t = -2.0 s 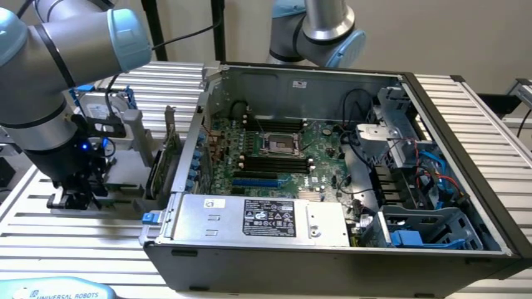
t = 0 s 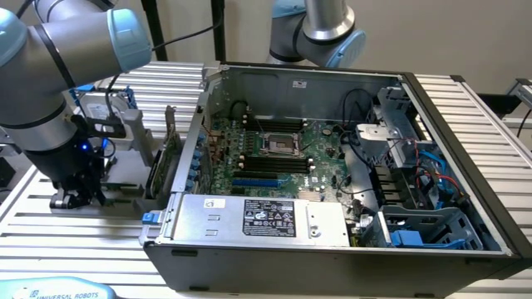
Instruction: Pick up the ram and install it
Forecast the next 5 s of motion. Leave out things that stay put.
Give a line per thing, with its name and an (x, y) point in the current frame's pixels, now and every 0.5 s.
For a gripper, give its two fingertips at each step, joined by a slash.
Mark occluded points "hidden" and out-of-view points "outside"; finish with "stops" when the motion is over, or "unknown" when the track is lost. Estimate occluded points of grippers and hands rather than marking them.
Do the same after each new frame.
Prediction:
green RAM stick: (97, 202) (97, 202) (97, 202) (97, 201) (96, 200) (94, 197) (92, 194) (89, 188) (85, 181) (84, 173) (84, 164)
gripper: (98, 202)/(97, 204) (97, 204)/(96, 205) (97, 204)/(96, 206) (97, 204)/(96, 205) (96, 202)/(95, 204) (95, 199)/(94, 200) (93, 195)/(92, 196) (91, 189)/(90, 191) (88, 182)/(87, 183) (86, 173)/(85, 175) (85, 165)/(84, 166)

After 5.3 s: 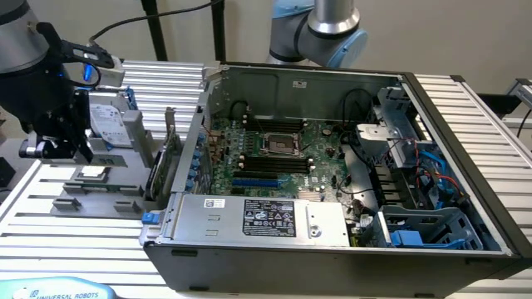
green RAM stick: (83, 159) (87, 151) (92, 142) (102, 134) (114, 128) (130, 125) (146, 125) (161, 125) (176, 125) (192, 126) (208, 126)
gripper: (85, 159)/(84, 161) (89, 151)/(88, 152) (96, 142)/(95, 144) (105, 133)/(104, 135) (118, 126)/(118, 128) (134, 123)/(134, 125) (150, 123)/(150, 125) (166, 124)/(166, 125) (182, 124)/(182, 126) (197, 124)/(197, 126) (213, 125)/(213, 127)

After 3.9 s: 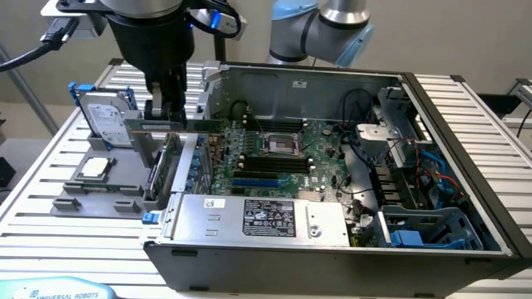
green RAM stick: (173, 125) (189, 126) (205, 126) (221, 127) (236, 127) (251, 127) (260, 125) (265, 121) (270, 117) (275, 113) (279, 111)
gripper: (179, 124)/(178, 126) (194, 124)/(194, 126) (210, 125)/(210, 126) (225, 125)/(225, 127) (240, 125)/(240, 127) (255, 126)/(255, 127) (267, 125)/(267, 127) (275, 122)/(275, 124) (279, 117)/(280, 118) (282, 110)/(282, 111) (283, 109)/(283, 110)

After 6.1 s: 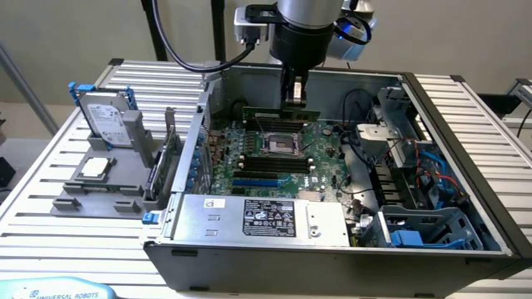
green RAM stick: (281, 115) (281, 115) (281, 115) (281, 118) (280, 120) (280, 122) (280, 125) (279, 128) (279, 131) (279, 135) (279, 139)
gripper: (285, 113)/(285, 114) (285, 113)/(285, 114) (285, 113)/(285, 114) (285, 113)/(285, 115) (285, 117)/(285, 118) (284, 120)/(284, 122) (283, 124)/(283, 125) (282, 127)/(283, 128) (282, 130)/(282, 131) (282, 134)/(282, 135) (282, 137)/(282, 139)

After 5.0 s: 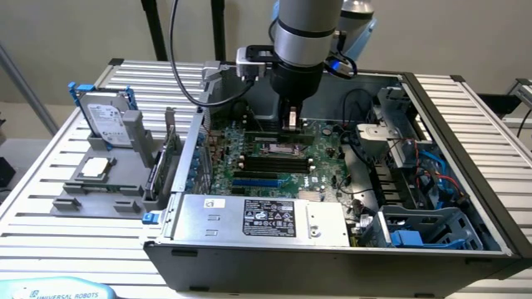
green RAM stick: (279, 139) (279, 142) (279, 146) (279, 149) (279, 152) (278, 155) (278, 158) stops
gripper: (282, 137)/(282, 139) (283, 141)/(283, 142) (283, 144)/(283, 146) (282, 148)/(282, 149) (282, 151)/(282, 153) (282, 154)/(282, 156) (281, 156)/(281, 157) stops

